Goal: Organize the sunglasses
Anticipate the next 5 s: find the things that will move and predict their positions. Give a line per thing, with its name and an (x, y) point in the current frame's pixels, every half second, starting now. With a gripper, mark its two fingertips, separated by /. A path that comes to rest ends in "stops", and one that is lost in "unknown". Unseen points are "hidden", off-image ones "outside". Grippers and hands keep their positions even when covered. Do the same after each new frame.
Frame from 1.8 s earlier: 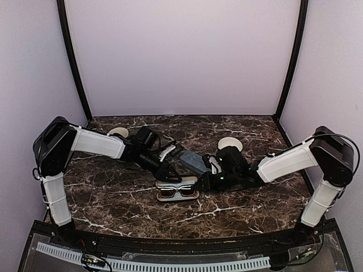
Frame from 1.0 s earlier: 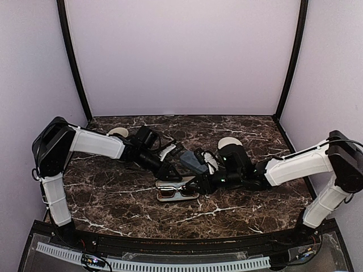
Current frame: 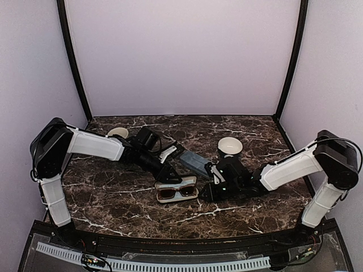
robot's left gripper: (178, 178)/(181, 182) (178, 178)/(181, 182) (177, 177)/(181, 181) (170, 166)/(176, 173) (169, 175)/(175, 186) (165, 189)/(170, 204) (164, 189)/(169, 205) (164, 188)/(168, 205) (163, 186)/(167, 201) (164, 188)/(167, 201) (167, 189)/(171, 204)

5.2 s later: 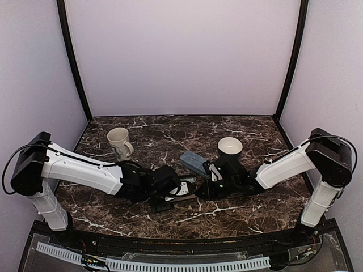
robot's left gripper: (167, 189)/(171, 204) (169, 185)/(174, 202) (177, 182)/(182, 200) (178, 184)/(183, 202) (179, 186)/(182, 202) (179, 188)/(182, 201) (180, 189)/(182, 201) (179, 187)/(183, 204) stops

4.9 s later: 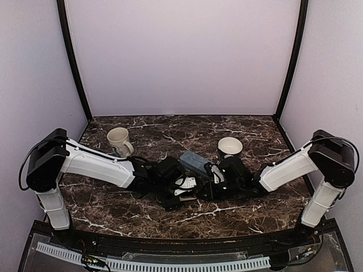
black glasses case: (176, 190) (176, 190) (176, 190) (176, 190) (176, 190) (176, 191) (176, 191) (176, 192) (176, 194) (176, 196) (176, 198)
robot's left gripper: (179, 188)/(184, 206) (178, 184)/(184, 203) (174, 173)/(182, 198) (166, 166)/(175, 190) (169, 168)/(177, 191) (171, 173)/(179, 194) (171, 181)/(177, 193) (172, 182)/(177, 193) (174, 183)/(179, 196) (174, 185)/(180, 199) (175, 188)/(181, 203)

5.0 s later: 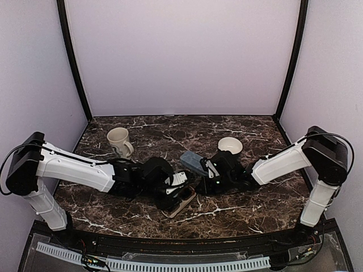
black glasses case: (176, 198) (176, 199) (176, 203) (176, 204) (176, 204) (174, 200) (168, 190) (162, 179) stops
robot's left gripper: (175, 188)/(181, 203) (178, 189)/(184, 204) (185, 198)/(191, 213) (186, 205)/(191, 222) (179, 191)/(189, 212) (174, 189)/(189, 209) (164, 182)/(174, 193) (157, 166)/(172, 183) (116, 132)/(138, 137) (95, 134)/(116, 134) (93, 136)/(114, 136)
robot's right gripper: (195, 191)/(196, 191) (195, 191)/(195, 191) (195, 190)/(195, 190) (194, 190)/(195, 190) (199, 185)/(202, 185) (204, 182)/(211, 182) (206, 185)/(213, 185) (211, 178)/(222, 178) (233, 146)/(254, 147) (249, 128)/(271, 129) (254, 129)/(277, 130)

